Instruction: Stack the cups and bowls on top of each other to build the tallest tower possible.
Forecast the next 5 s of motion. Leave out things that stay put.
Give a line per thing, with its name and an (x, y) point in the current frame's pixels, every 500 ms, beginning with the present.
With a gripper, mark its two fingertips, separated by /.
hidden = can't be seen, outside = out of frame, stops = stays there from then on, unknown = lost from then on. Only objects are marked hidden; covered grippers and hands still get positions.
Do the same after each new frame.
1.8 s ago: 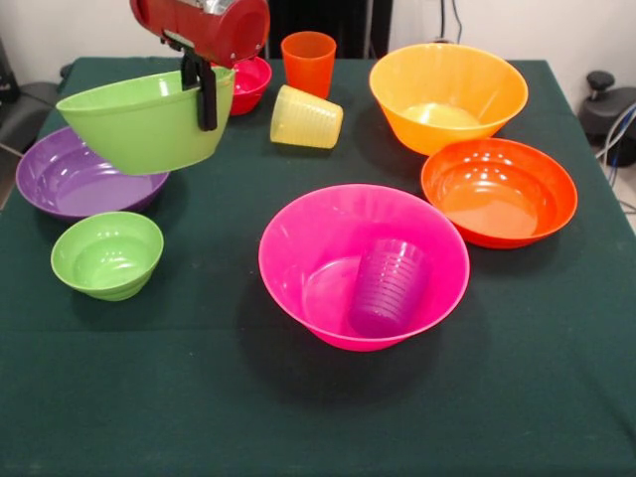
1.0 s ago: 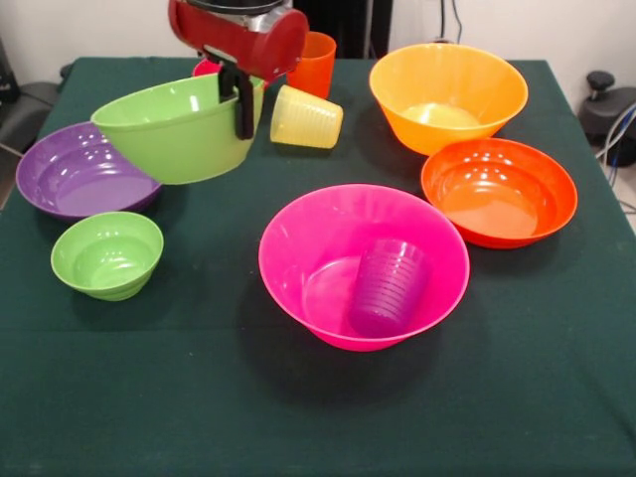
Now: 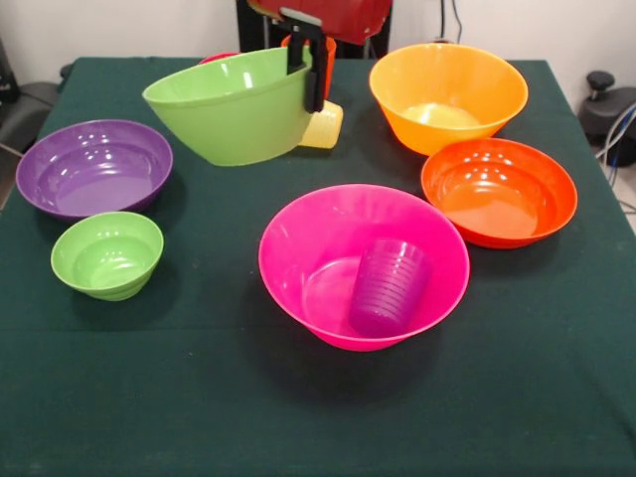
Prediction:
large green bowl: (232, 104) (279, 112) (313, 128) (292, 190) (298, 229) (336, 233) (352, 220) (328, 215) (322, 225) (326, 228) (325, 216)
robot gripper: (294, 105)/(313, 112) (343, 111)/(363, 118) (376, 129)/(396, 135) (357, 195)/(377, 203) (365, 237)/(385, 246) (405, 240)/(426, 248) (423, 224)/(447, 232) (400, 219)/(424, 227) (390, 229)/(413, 237) (390, 231)/(412, 239) (385, 220)/(406, 228)

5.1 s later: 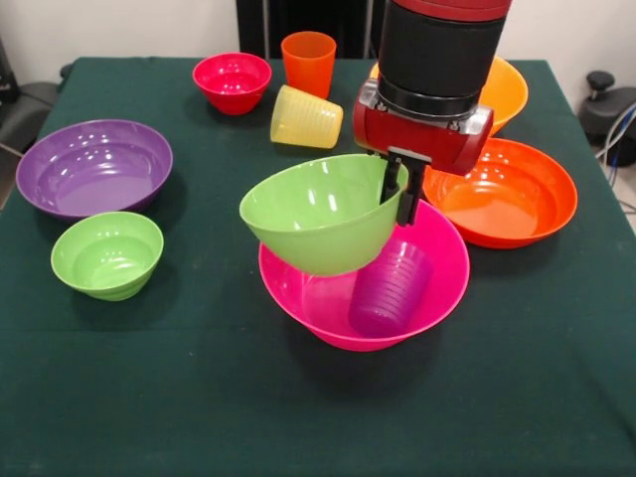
large green bowl: (325, 214) (328, 204) (335, 203) (351, 203) (361, 203) (363, 203) (363, 203) (354, 207) (348, 213) stops
robot gripper: (384, 218)/(404, 226) (385, 207)/(406, 215) (392, 206)/(413, 214) (408, 205)/(430, 213) (418, 205)/(440, 212) (419, 205)/(441, 212) (419, 205)/(441, 212) (406, 199)/(456, 216) (400, 202)/(458, 218) (385, 201)/(443, 217) (357, 183)/(418, 202)

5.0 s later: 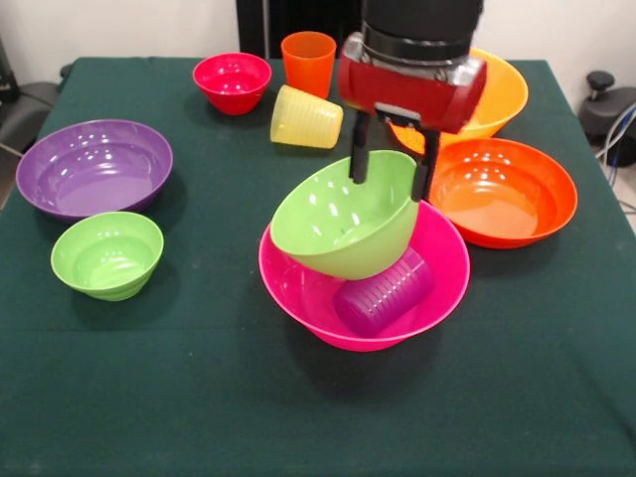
robot gripper: (357, 183)/(418, 202) (303, 166)/(366, 187) (253, 172)/(311, 195) (242, 184)/(298, 207) (223, 186)/(278, 210) (193, 184)/(247, 208) (193, 185)/(245, 209) (194, 186)/(246, 209) (202, 190)/(256, 212) stops

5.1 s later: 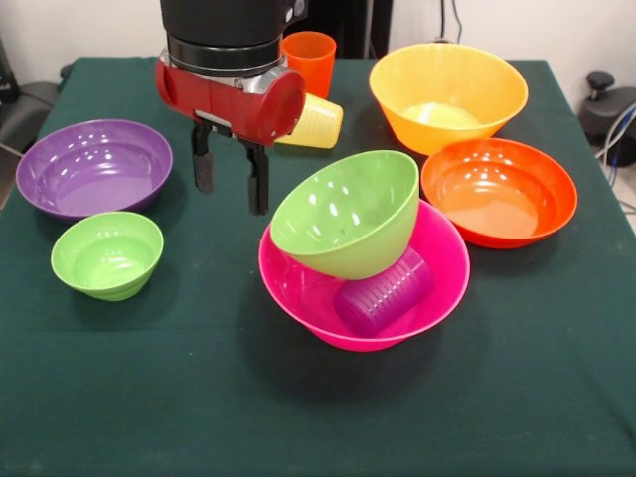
large green bowl: (347, 215) (347, 215) (347, 215) (347, 215) (347, 215) (347, 215) (347, 215) (347, 215) (347, 215) (347, 215) (316, 217)
large pink bowl: (364, 266) (364, 266) (364, 266) (364, 266) (364, 266) (364, 266) (364, 266) (364, 266) (364, 266) (364, 266) (353, 255)
purple ribbed cup: (384, 289) (384, 289) (384, 289) (384, 289) (384, 289) (384, 289) (384, 289) (384, 289) (384, 289) (384, 289) (376, 274)
robot gripper: (204, 193)/(258, 215) (206, 208)/(260, 231) (258, 231)/(318, 252) (298, 231)/(358, 252) (309, 224)/(369, 244) (300, 219)/(358, 240) (303, 218)/(362, 239) (329, 216)/(390, 236) (354, 215)/(413, 234) (354, 217)/(400, 232) (368, 219)/(386, 225)

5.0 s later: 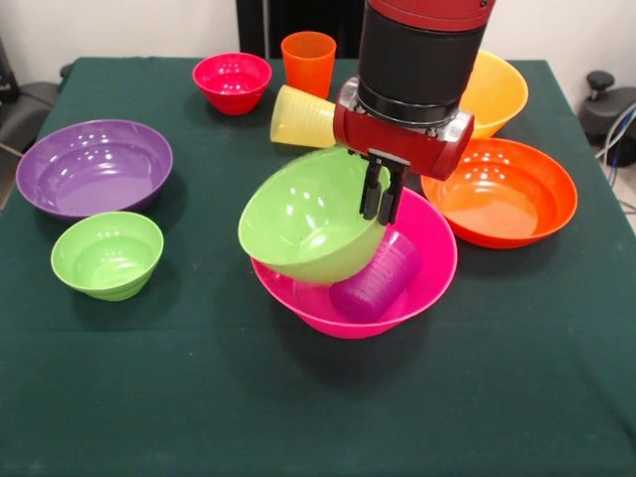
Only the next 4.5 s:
large green bowl: (316, 217) (316, 219) (316, 219) (316, 220) (318, 228) (320, 234) (320, 233) (326, 225) (357, 217) (361, 214)
robot gripper: (368, 219)/(386, 225) (368, 219)/(386, 225) (366, 218)/(385, 224) (365, 214)/(383, 221) (364, 211)/(382, 218) (360, 207)/(378, 215) (366, 210)/(385, 217) (392, 214)/(410, 220) (432, 216)/(450, 222) (435, 220)/(452, 227)

